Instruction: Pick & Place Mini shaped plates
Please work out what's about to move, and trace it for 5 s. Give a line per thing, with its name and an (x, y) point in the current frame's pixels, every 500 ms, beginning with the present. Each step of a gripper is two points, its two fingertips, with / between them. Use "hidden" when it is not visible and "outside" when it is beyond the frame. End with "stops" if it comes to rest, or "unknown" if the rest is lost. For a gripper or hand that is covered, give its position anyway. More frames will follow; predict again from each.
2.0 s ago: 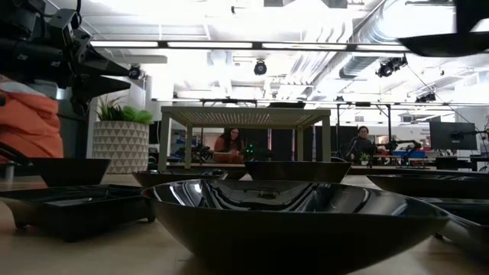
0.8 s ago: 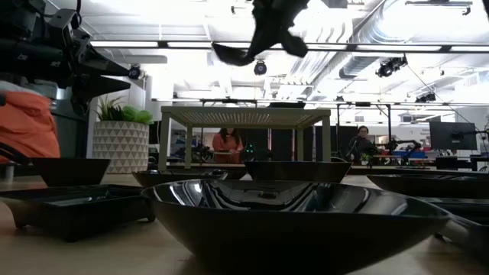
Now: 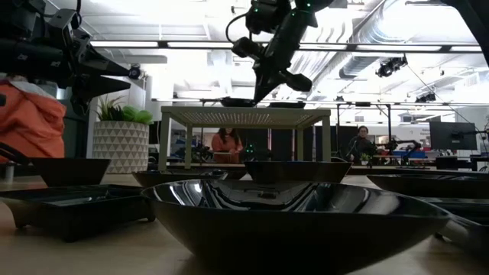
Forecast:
round black mini plate: (436, 187) (436, 187) (436, 187) (436, 187) (436, 187) (436, 187) (436, 187) (436, 187) (436, 187) (437, 185) (440, 175)
robot's right gripper: (255, 102)/(255, 102) (255, 103)/(255, 103) (254, 102)/(258, 104) (269, 74)/(274, 78) (330, 44)/(334, 46) (363, 67)/(366, 69) (405, 118)/(407, 120) (430, 145)/(431, 148) (445, 165)/(446, 167) (444, 173)/(444, 174) (442, 186)/(442, 186)

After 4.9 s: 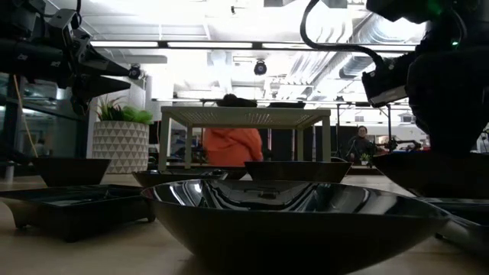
round black mini plate: (441, 174) (437, 180) (433, 185) (431, 189) (431, 189) (431, 189) (433, 188) (440, 178) (443, 151) (357, 80) (279, 50)
robot's right gripper: (443, 185)/(443, 185) (456, 185)/(453, 186) (450, 173)/(448, 176) (441, 168)/(443, 172) (440, 179)/(443, 181) (441, 185)/(444, 186) (446, 194)/(447, 194) (448, 185)/(448, 185) (447, 142)/(447, 143) (356, 71)/(356, 71) (286, 48)/(286, 48)

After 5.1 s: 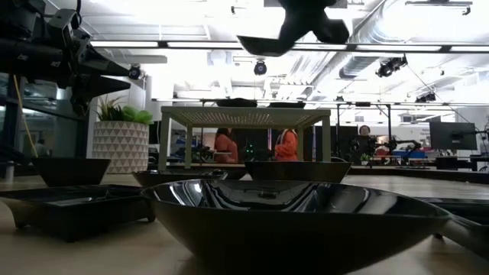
round black mini plate: (265, 46) (233, 61) (235, 74) (237, 86) (238, 99) (235, 101) stops
robot's right gripper: (279, 50)/(279, 50) (250, 63)/(250, 63) (247, 87)/(247, 87) (250, 93)/(250, 93) (255, 98)/(255, 98) (253, 97)/(254, 97) (252, 96)/(256, 98) (257, 88)/(263, 92) (311, 61)/(316, 64) (351, 68)/(356, 71) (369, 126)/(374, 129)

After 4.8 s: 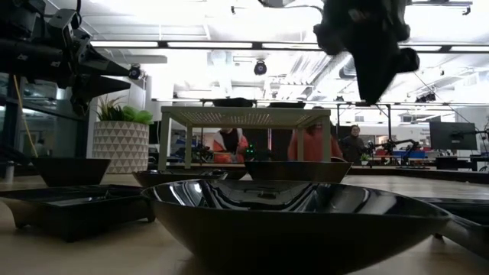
robot's right gripper: (365, 105)/(370, 108) (354, 147)/(359, 150) (345, 168)/(349, 169) (334, 178)/(337, 179) (334, 179)/(338, 179) (335, 179)/(337, 179) (336, 179)/(336, 179) (338, 179)/(338, 179) (346, 158)/(346, 158) (346, 154)/(346, 154) (338, 129)/(338, 129)

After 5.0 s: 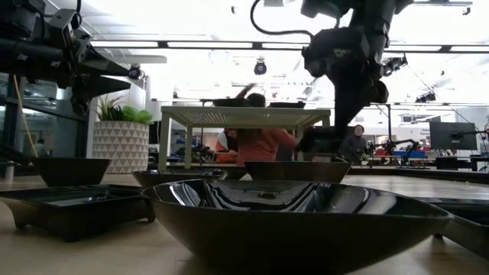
shallow square black plate: (320, 141) (300, 107) (280, 89) (273, 88) (275, 93) (276, 98) (277, 104) stops
robot's right gripper: (338, 129)/(338, 129) (320, 96)/(320, 96) (297, 82)/(297, 82) (289, 83)/(289, 83) (290, 87)/(290, 87) (289, 98)/(289, 98) (289, 101)/(289, 101) (293, 104)/(293, 105) (293, 105)/(295, 106) (291, 103)/(296, 107) (294, 86)/(301, 93)

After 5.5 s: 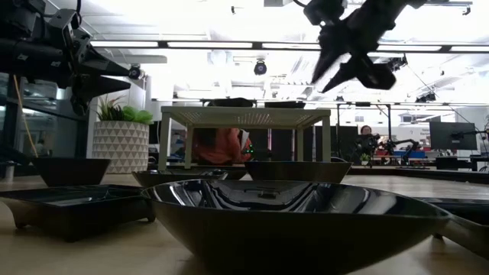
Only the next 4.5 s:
deep square black dish: (298, 175) (298, 175) (298, 175) (298, 175) (298, 175) (299, 175) (300, 175) (301, 171) (301, 166) (302, 154)
robot's right gripper: (312, 84)/(321, 93) (346, 112)/(357, 119) (346, 148)/(360, 157) (323, 159)/(335, 167) (312, 166)/(325, 173) (313, 167)/(324, 172) (313, 175)/(323, 180) (316, 174)/(323, 178) (321, 175)/(321, 176) (316, 135)/(316, 135)

